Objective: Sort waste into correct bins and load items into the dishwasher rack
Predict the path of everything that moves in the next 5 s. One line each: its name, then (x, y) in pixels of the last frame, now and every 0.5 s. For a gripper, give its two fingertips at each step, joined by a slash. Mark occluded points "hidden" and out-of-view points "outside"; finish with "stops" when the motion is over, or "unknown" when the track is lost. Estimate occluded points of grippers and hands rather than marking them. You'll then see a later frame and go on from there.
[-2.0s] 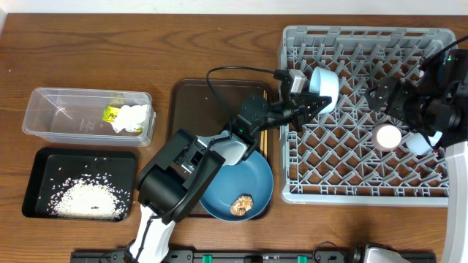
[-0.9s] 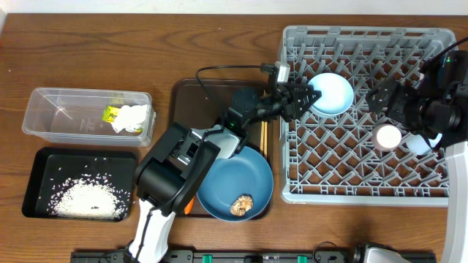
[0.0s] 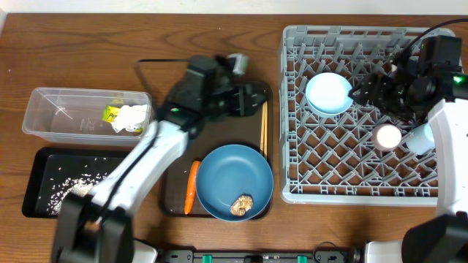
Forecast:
light blue bowl: (330, 94) (330, 94) (330, 94) hidden hidden hidden hidden (344, 81) (335, 83) (326, 86) (316, 87)
robot's left gripper: (254, 95)/(267, 95) (206, 117)/(231, 120) (196, 138)/(221, 141) (192, 140)/(218, 142) (159, 133)/(189, 130) (139, 134)/(173, 126) (140, 135)/(174, 127) stops
robot's right gripper: (350, 94)/(376, 105) (352, 87)/(373, 97) (337, 87)/(348, 92) (349, 87)/(349, 87) (340, 84)/(340, 84) (353, 76)/(353, 76) (366, 71)/(366, 71) (354, 74)/(354, 74) (347, 72)/(347, 72) (332, 75)/(332, 75) (317, 82)/(322, 77)

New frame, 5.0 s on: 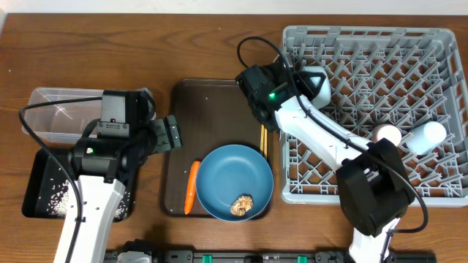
light blue bowl: (316, 87) (312, 93) (309, 98) stops
dark blue plate: (235, 183) (235, 183) (235, 183) (235, 183) (235, 183) (234, 175) (226, 145) (216, 135) (215, 136) (208, 139) (181, 141)
brown food scrap: (241, 205) (241, 205) (241, 205) (241, 205) (241, 205) (242, 197) (238, 164) (230, 151) hidden hidden hidden
orange carrot: (192, 187) (192, 187) (192, 187) (192, 187) (192, 187) (193, 184) (195, 176) (193, 178) (192, 182) stops
wooden chopstick: (263, 129) (263, 129) (263, 129) (263, 129) (263, 129) (261, 124) (257, 109) stops
robot's left gripper: (143, 136)/(177, 129) (143, 137)/(177, 129) (143, 138)/(177, 130) (160, 155)/(190, 152) (186, 177)/(209, 180) (196, 172)/(204, 173) (172, 137)/(182, 137) (200, 138)/(215, 143) (228, 159)/(240, 171) (233, 159)/(234, 159) (226, 146)/(226, 147)
robot's right gripper: (317, 82)/(322, 77) (303, 90)/(319, 76) (284, 85)/(304, 70) (292, 52)/(322, 51) (300, 65)/(329, 66) (300, 68)/(329, 69) (300, 72)/(329, 73) stops

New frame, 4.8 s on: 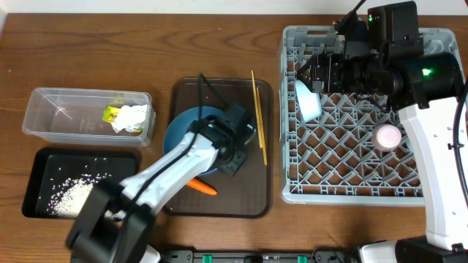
dark blue plate: (199, 141) (155, 140) (112, 140) (86, 141) (92, 146) (99, 151) (95, 148) (107, 111) (170, 67) (255, 66) (340, 66)
brown food scrap: hidden hidden hidden (97, 164) (104, 166) (109, 169) (106, 186) (104, 205) stops
robot's left gripper: (227, 160)/(228, 160) (190, 130)/(191, 130) (120, 127)/(121, 126) (96, 122)/(97, 122) (108, 129)/(109, 128) (100, 126)/(100, 125) (102, 138)/(102, 138) (95, 101)/(96, 101) (212, 79)/(213, 80) (313, 86)/(313, 87) (345, 80)/(345, 81)
robot's right gripper: (300, 74)/(331, 75) (300, 73)/(331, 74) (300, 74)/(331, 74) (300, 74)/(331, 74) (300, 74)/(331, 74) (300, 76)/(332, 76) (300, 76)/(332, 76) (304, 67)/(334, 67) (391, 40)/(429, 58) (405, 49)/(441, 72) (406, 56)/(442, 80)

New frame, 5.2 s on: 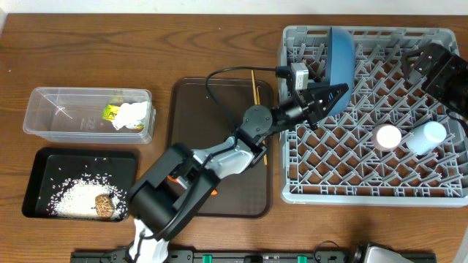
dark blue plate: (340, 71) (349, 76) (338, 81) (325, 89) (311, 95) (308, 98) stops
orange carrot: (192, 182) (192, 182) (192, 182) (192, 182) (192, 182) (192, 182) (192, 182) (192, 182) (191, 184) (189, 187) (175, 192)
robot's left gripper: (346, 80)/(347, 81) (355, 79)/(355, 79) (347, 77)/(356, 81) (327, 75)/(341, 78) (269, 71)/(294, 69) (212, 121)/(244, 118) (177, 171)/(206, 154) (180, 183)/(192, 165) (175, 190)/(185, 176) (176, 188)/(183, 178) (165, 189)/(168, 185)
robot's right gripper: (405, 58)/(442, 82) (403, 64)/(440, 89) (403, 64)/(440, 89) (402, 67)/(439, 91) (402, 67)/(439, 92) (395, 70)/(435, 88) (386, 68)/(427, 82) stops

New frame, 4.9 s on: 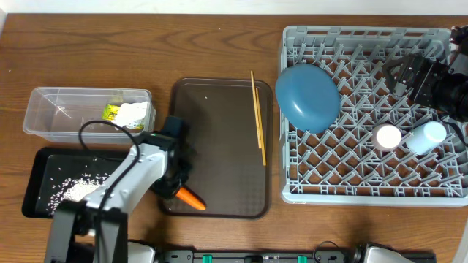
orange carrot: (183, 194) (143, 187) (107, 180) (105, 163) (105, 161) (105, 161) hidden hidden (105, 161) hidden hidden
wooden chopstick: (256, 110) (256, 110) (256, 110) (256, 110) (256, 110) (256, 110) (256, 110) (256, 110) (256, 110) (254, 110) (252, 101)
robot's left gripper: (171, 190)/(174, 187) (124, 185)/(127, 180) (84, 196)/(93, 168) (113, 139)/(135, 122) (224, 111)/(246, 115) (187, 113)/(210, 113) (106, 137)/(145, 122) (110, 146)/(148, 131) (114, 146)/(151, 132) stops
robot's right gripper: (386, 68)/(427, 82) (387, 65)/(428, 79) (387, 65)/(428, 79) (387, 65)/(428, 79) (386, 68)/(427, 82) (316, 73)/(342, 70) (229, 106)/(248, 100) (240, 113)/(255, 111) (254, 110)/(261, 111) (254, 112)/(254, 112) (250, 101)/(250, 101)

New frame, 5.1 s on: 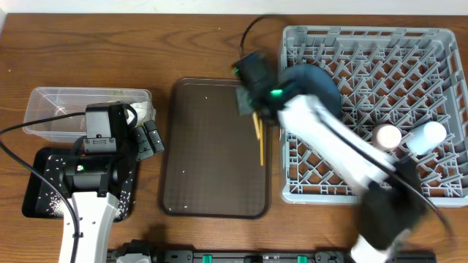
wooden chopstick: (252, 99) (346, 82) (356, 110) (351, 114) (346, 117) stops
wooden chopstick: (261, 126) (261, 126) (261, 126) (261, 126) (261, 126) (261, 126) (256, 126) (251, 115) (337, 73) (371, 93) (358, 112)
robot's right gripper: (253, 90)/(253, 90) (359, 87)/(359, 87) (352, 107)/(362, 107) (271, 98)/(285, 94) (243, 124)/(252, 123) (257, 124)/(266, 125) (256, 126)/(256, 126) (250, 110)/(250, 110) (361, 73)/(361, 73) (360, 98)/(360, 98) (337, 94)/(364, 95)

